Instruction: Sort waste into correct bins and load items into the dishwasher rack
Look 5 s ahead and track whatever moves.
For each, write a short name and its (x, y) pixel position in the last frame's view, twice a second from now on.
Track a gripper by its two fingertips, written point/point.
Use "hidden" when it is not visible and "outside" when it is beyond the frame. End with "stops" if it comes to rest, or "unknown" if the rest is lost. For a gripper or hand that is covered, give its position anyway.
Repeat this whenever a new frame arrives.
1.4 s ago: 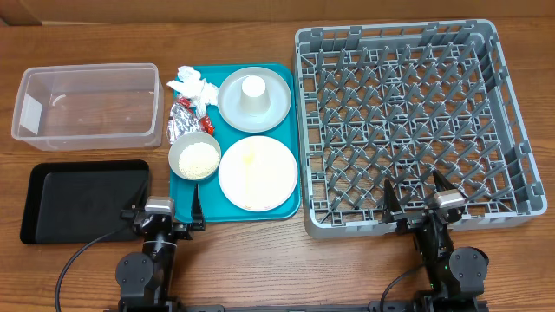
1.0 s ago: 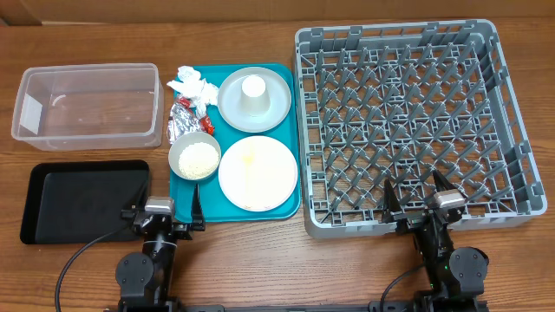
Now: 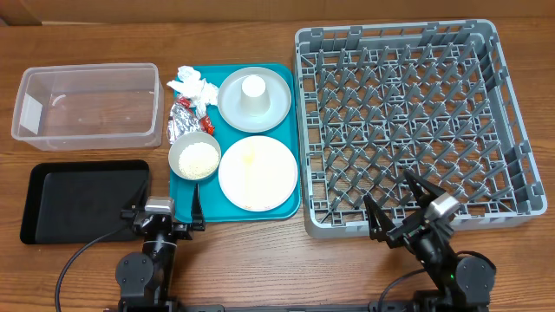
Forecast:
white plastic fork: (266, 175) (266, 175) (266, 175) (266, 175) hidden hidden hidden (318, 123) (322, 143) (323, 149) (323, 149)
robot's right gripper: (367, 194)/(406, 170) (390, 138)/(433, 129) (273, 156)/(316, 141) (247, 162)/(288, 151) (252, 170)/(271, 166) (258, 176)/(270, 173) (262, 161)/(267, 160) (303, 112)/(309, 111) (302, 126)/(322, 123) (242, 167)/(262, 162) (244, 178)/(255, 174)

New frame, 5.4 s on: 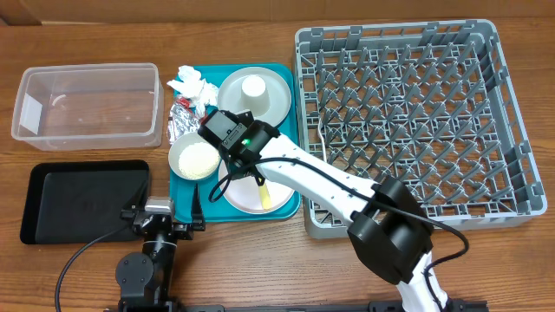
yellow plastic utensil: (258, 179) (261, 179) (262, 179) (264, 156) (316, 117) (313, 143) (312, 148) stops
white cup: (254, 94) (254, 94) (254, 94) (254, 94) (254, 94) (254, 94) hidden hidden hidden hidden (307, 76)
robot's right gripper: (250, 160)/(256, 158) (255, 158)/(267, 155) (258, 171)/(266, 169) (264, 149)/(267, 149) (315, 105)/(319, 105) (290, 118)/(311, 112) (231, 123)/(268, 106) (231, 90)/(266, 77) (237, 91)/(268, 80) (246, 92)/(268, 84) (275, 58)/(304, 48)

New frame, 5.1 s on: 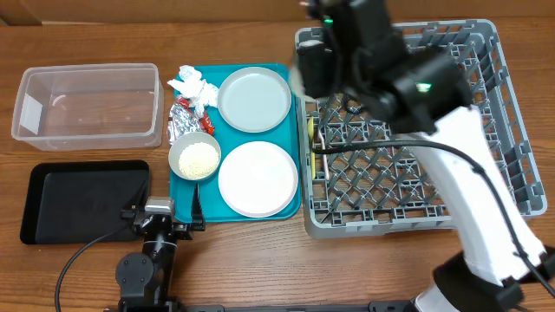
white cup: (307, 76) (413, 115) (428, 142) (422, 150) stops
pale pink plate: (258, 179) (258, 179) (258, 179) (258, 179) (258, 179) (259, 179) (260, 179) (253, 166) (325, 115) (416, 55) (408, 65)
robot's right gripper: (303, 64)/(335, 56) (432, 88)/(461, 97) (428, 117)/(453, 127) (415, 85)/(454, 97) (249, 172)/(272, 159) (225, 219)/(239, 205) (235, 204)/(235, 204) (228, 188)/(228, 188) (250, 90)/(250, 90) (407, 53)/(407, 53) (392, 72)/(392, 72)

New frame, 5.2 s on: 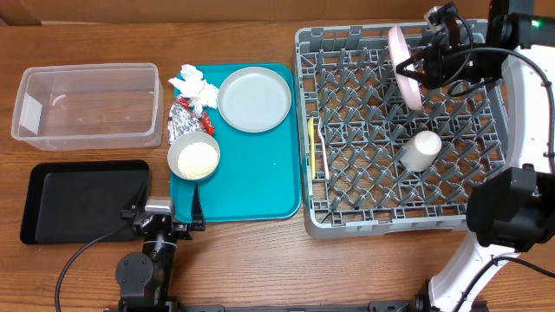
pale pink plate: (405, 68) (400, 69) (401, 69) (401, 85) stops
grey plate: (254, 100) (254, 100) (254, 100) (254, 100) (254, 100) (254, 100) (254, 100) (255, 101) (284, 80) (314, 58) (344, 56)
robot's right gripper: (398, 70)/(398, 70) (395, 70)/(396, 70) (396, 65)/(396, 65) (394, 68)/(400, 69) (275, 108)/(291, 89) (245, 136)/(260, 121) (244, 135)/(253, 124) (249, 133)/(249, 133) (239, 107)/(239, 107) (242, 75)/(242, 75) (359, 62)/(359, 62)

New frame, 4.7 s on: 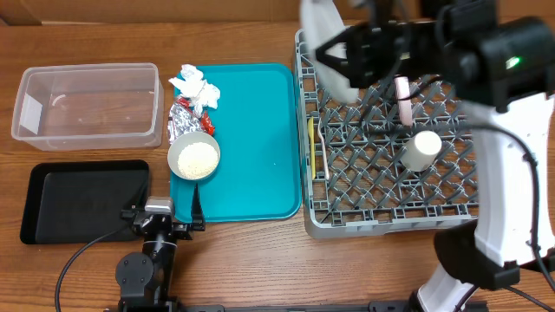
grey plate: (329, 48) (357, 64) (371, 74) (373, 84) hidden hidden hidden hidden hidden hidden hidden
robot's right gripper: (319, 58)/(319, 58) (354, 67)/(354, 67) (367, 70)/(367, 70) (365, 80)/(365, 80) (359, 72)/(359, 72) (331, 72)/(331, 72) (321, 80)/(322, 80) (334, 87)/(334, 87) (365, 74)/(366, 74) (325, 72)/(330, 71) (335, 68)/(379, 58)

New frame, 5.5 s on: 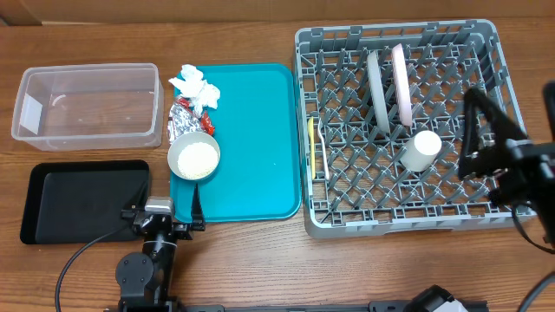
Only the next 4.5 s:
grey bowl of rice: (194, 156) (194, 156) (194, 156) (194, 156) (194, 156) (194, 156) (193, 159) (181, 176) (152, 183) (120, 186)
robot's left gripper: (148, 182)/(195, 185) (161, 184)/(201, 184) (155, 188)/(200, 193) (135, 184)/(183, 173) (183, 168)/(221, 159) (211, 156)/(228, 155) (218, 155)/(219, 155) (208, 169)/(208, 169) (148, 182)/(148, 182) (118, 175)/(119, 174)
robot's right gripper: (464, 92)/(540, 87) (441, 99)/(516, 94) (434, 129)/(507, 122) (433, 140)/(506, 132) stops

